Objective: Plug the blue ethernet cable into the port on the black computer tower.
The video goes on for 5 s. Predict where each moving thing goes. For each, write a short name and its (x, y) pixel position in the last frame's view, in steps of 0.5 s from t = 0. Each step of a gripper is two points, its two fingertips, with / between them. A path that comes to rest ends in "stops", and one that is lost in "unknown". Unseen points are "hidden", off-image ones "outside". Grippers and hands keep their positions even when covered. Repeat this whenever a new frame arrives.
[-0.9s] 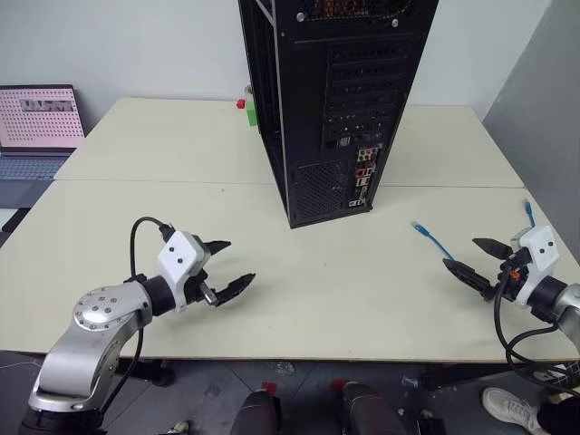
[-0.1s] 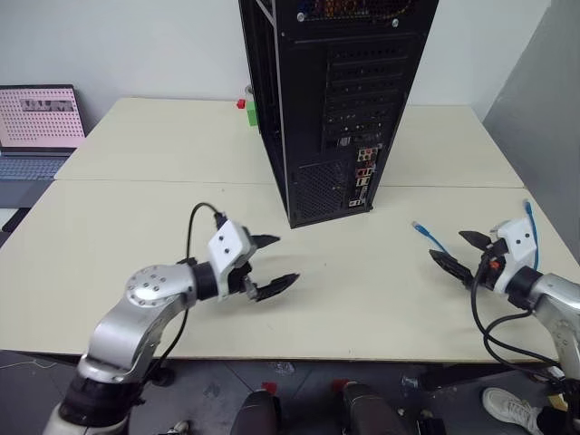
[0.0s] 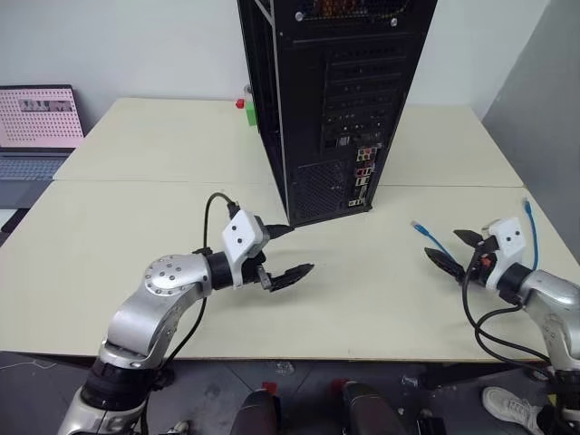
blue ethernet cable: (489, 254) (489, 254) (488, 256) (433, 268) (426, 272) (420, 275) (419, 274) (419, 274) (419, 274) (418, 272) (418, 269)
left gripper: (295, 228)/(314, 265) (324, 232)/(340, 271) (324, 234)/(340, 274) (327, 248)/(335, 290) (329, 261)/(332, 284) (331, 271)/(330, 279) (326, 266)/(328, 286) (325, 269)/(327, 281) (327, 269)/(327, 278) (328, 261)/(325, 271) (328, 251)/(322, 263)
right gripper: (453, 231)/(424, 247) (433, 227)/(412, 238) (422, 237)/(420, 241) (359, 261)/(358, 266) (349, 267)/(349, 273) (341, 271)/(341, 278) (339, 270)/(339, 276) (337, 269)/(337, 275) (340, 267)/(339, 281) (338, 260)/(334, 279) (334, 253)/(328, 275)

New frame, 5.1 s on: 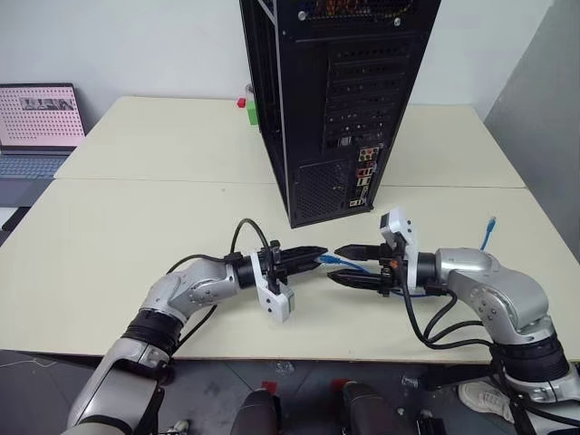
blue ethernet cable: (418, 268) (418, 268) (418, 269) (428, 264) (427, 253) (427, 245) (428, 244) (429, 243) (428, 242) (425, 240) (416, 237)
left gripper: (328, 249)/(322, 262) (327, 247)/(321, 259) (327, 244)/(322, 261) (304, 226)/(314, 258) (291, 216)/(322, 245) (280, 207)/(324, 232) stops
right gripper: (333, 251)/(326, 274) (332, 253)/(331, 259) (333, 254)/(332, 260) (356, 228)/(355, 234) (361, 201)/(360, 206) (363, 179)/(362, 185) (366, 178)/(365, 183) (368, 176)/(367, 181) (366, 175)/(365, 181) (365, 172)/(364, 177) (357, 169)/(356, 175)

